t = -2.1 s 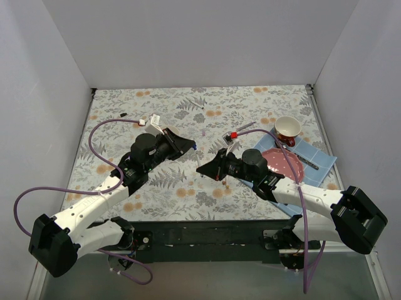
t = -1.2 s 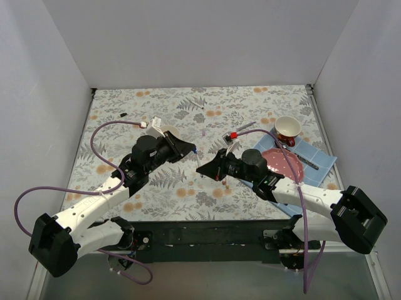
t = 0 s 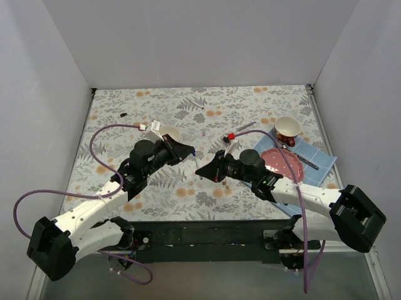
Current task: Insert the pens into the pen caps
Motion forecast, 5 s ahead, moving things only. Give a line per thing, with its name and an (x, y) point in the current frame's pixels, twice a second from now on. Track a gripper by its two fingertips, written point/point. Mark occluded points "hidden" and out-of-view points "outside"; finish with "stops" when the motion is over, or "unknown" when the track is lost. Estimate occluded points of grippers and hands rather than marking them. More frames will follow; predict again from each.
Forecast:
blue pen cap: (194, 153) (193, 154) (192, 154) (193, 154) (198, 151) (197, 167) stops
white pen with blue tip: (197, 167) (196, 166) (195, 166) (197, 165) (201, 162) (198, 177) stops
purple pen: (246, 126) (246, 126) (246, 126) (246, 126) (246, 126) (246, 126) (246, 126) (246, 127) (243, 132) (229, 144) (212, 137)
robot's left gripper: (192, 149)/(194, 148) (192, 150)/(193, 149) (193, 152)/(194, 152) (189, 155)/(191, 155) (196, 150)/(197, 149) (196, 165)/(198, 164) (192, 165)/(204, 162) (190, 151)/(206, 145) (188, 143)/(203, 138) (207, 148)/(216, 147) (208, 154)/(215, 154)
robot's right gripper: (197, 170)/(197, 170) (195, 168)/(195, 168) (196, 167)/(196, 167) (194, 168)/(194, 168) (202, 165)/(206, 162) (236, 114)/(246, 118) (243, 119)/(250, 123) (245, 126)/(250, 129) (247, 135)/(247, 135) (229, 146)/(229, 146) (213, 141)/(213, 141)

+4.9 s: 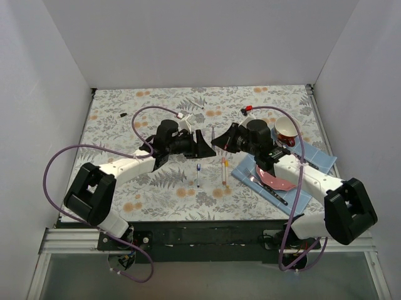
purple pen: (213, 137) (206, 137) (194, 138) (181, 141) (175, 140) (178, 141) (184, 144) (189, 145) stops
translucent purple pen cap: (204, 133) (204, 133) (204, 133) (204, 133) (204, 133) hidden (208, 116) (203, 124) (196, 125) (192, 127) (191, 127)
robot's left gripper: (209, 154)/(216, 154) (213, 151)/(214, 151) (194, 149)/(196, 149) (182, 153)/(184, 154) (179, 152)/(181, 153) (180, 153)/(182, 154) (189, 158)/(190, 159) (195, 159)/(195, 160) stops
robot's right gripper: (214, 141)/(214, 141) (208, 141)/(208, 141) (201, 135)/(207, 135) (200, 123)/(207, 123) (203, 129)/(209, 129) (206, 131)/(206, 131) (208, 113)/(208, 113) (203, 117)/(203, 117) (194, 119)/(194, 119) (191, 119)/(191, 119) (190, 119)/(190, 119)

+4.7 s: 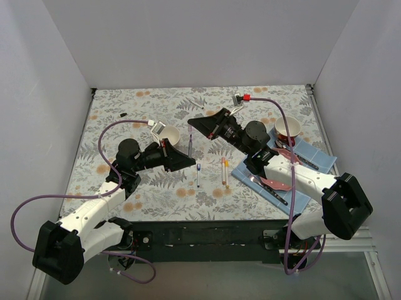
purple pen: (190, 146) (190, 146) (190, 146) (190, 146) (190, 146) (191, 152) (183, 139) (183, 140) hidden (221, 181) (221, 181)
translucent purple pen cap: (190, 128) (192, 127) (191, 128) (190, 130) (190, 134) (191, 144) (180, 132) (180, 133) hidden (218, 172) (218, 172)
robot's left gripper: (195, 161)/(196, 162) (195, 161)/(196, 162) (195, 161)/(195, 161) (195, 161)/(196, 161) (195, 161)/(195, 161) (196, 165)/(197, 165) (196, 161)/(197, 161) (192, 150)/(194, 150) (213, 189)/(215, 189) (213, 162)/(223, 160) (174, 102)/(185, 93)
robot's right gripper: (190, 119)/(190, 119) (191, 119)/(191, 119) (191, 119)/(191, 119) (190, 122)/(190, 122) (189, 126)/(189, 126) (191, 137)/(191, 137) (186, 153)/(186, 153) (194, 166)/(194, 166) (228, 152)/(230, 152) (242, 153)/(245, 152) (230, 159)/(234, 158)

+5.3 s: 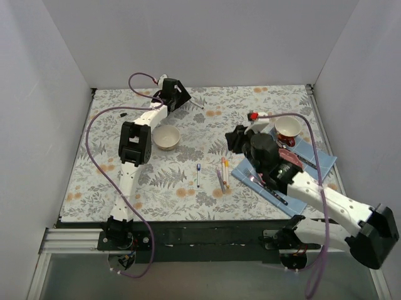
white pen with black tip: (195, 104) (195, 104) (195, 104) (195, 104) hidden hidden (203, 112) (204, 115) (204, 114) (204, 116) (199, 116)
robot's left gripper: (178, 105)/(188, 97) (180, 100)/(189, 93) (190, 99)/(196, 93) (198, 103)/(203, 98) (201, 106)/(205, 101) (200, 107)/(205, 102) (187, 108)/(192, 100) (183, 107)/(191, 99) (191, 119)/(199, 111) (184, 109)/(194, 100) (194, 110)/(201, 104)
robot's right gripper: (227, 134)/(234, 134) (211, 96)/(220, 95) (202, 105)/(210, 104) (204, 106)/(210, 106) (204, 112)/(210, 111) (205, 113)/(207, 113) (205, 114)/(205, 114) (205, 115)/(205, 115) (203, 118)/(203, 118) (205, 116)/(205, 116) (202, 121)/(202, 121)

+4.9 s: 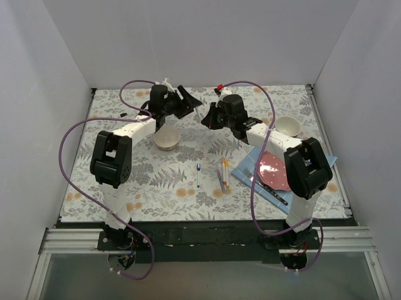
white pen with black tip: (199, 116) (196, 119) (199, 124) (201, 129) (204, 132) (207, 129) (209, 127) (210, 126) (210, 124) (217, 127) (217, 126)
robot's left gripper: (193, 109)/(200, 103) (199, 110)/(200, 110) (203, 115)/(203, 115) (198, 116)/(204, 110) (129, 98)/(137, 87) (117, 116)/(126, 106) (117, 116)/(126, 106) (119, 116)/(125, 110) (125, 120)/(130, 117) (125, 132)/(133, 126) (119, 117)/(130, 110)
robot's right gripper: (203, 121)/(203, 121) (197, 124)/(200, 123) (194, 125)/(198, 124) (196, 128)/(196, 128) (202, 132)/(202, 132) (205, 129)/(205, 129) (207, 128)/(207, 128) (208, 127)/(208, 127) (209, 125)/(209, 125) (216, 126)/(216, 126) (215, 126)/(215, 126)

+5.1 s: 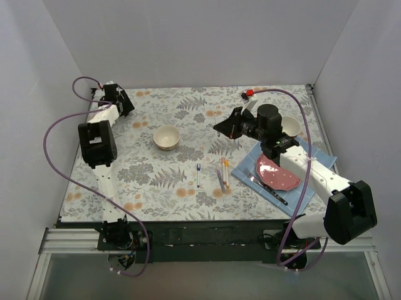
white pen with black tip: (217, 126) (217, 124) (221, 122) (232, 121) (241, 129) (245, 132) (250, 132) (252, 135) (254, 138) stops
robot's left gripper: (119, 115)/(130, 109) (127, 114)/(132, 113) (128, 116)/(130, 116) (155, 112)/(158, 114) (179, 173)/(179, 176) (188, 190)/(187, 193) (192, 162)/(192, 186) (184, 162)/(202, 157) (182, 192)/(194, 187) (182, 185)/(193, 178) (182, 194)/(193, 189)
robot's right gripper: (216, 126)/(216, 126) (217, 125)/(217, 125) (219, 122)/(219, 122) (230, 122)/(230, 122) (239, 130)/(239, 130) (243, 133)/(243, 133) (247, 133)/(247, 133) (249, 134)/(249, 134) (252, 139)/(252, 139) stops

